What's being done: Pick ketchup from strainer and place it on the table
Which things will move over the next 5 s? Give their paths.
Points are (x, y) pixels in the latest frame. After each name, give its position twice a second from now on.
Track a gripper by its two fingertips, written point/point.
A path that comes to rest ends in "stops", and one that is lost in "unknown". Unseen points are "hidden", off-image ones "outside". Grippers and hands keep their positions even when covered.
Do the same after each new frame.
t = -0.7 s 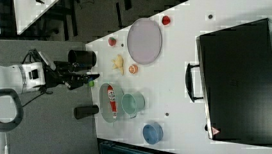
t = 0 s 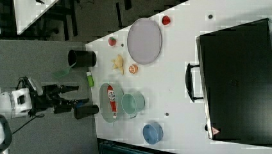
red ketchup bottle: (112, 100) (112, 100) (112, 100) (112, 100) (112, 100) (111, 100) (111, 100) (94, 101) (98, 83) (119, 78) (153, 85)
black robot gripper: (89, 100)/(79, 88) (88, 102)/(79, 98) (92, 101)/(86, 101) (100, 100)/(98, 101) (112, 102)/(111, 104) (115, 102)/(115, 104) (114, 101)/(115, 102) (98, 102)/(99, 103) (101, 85)/(104, 87) (119, 80)/(124, 83) (151, 86)/(157, 92)

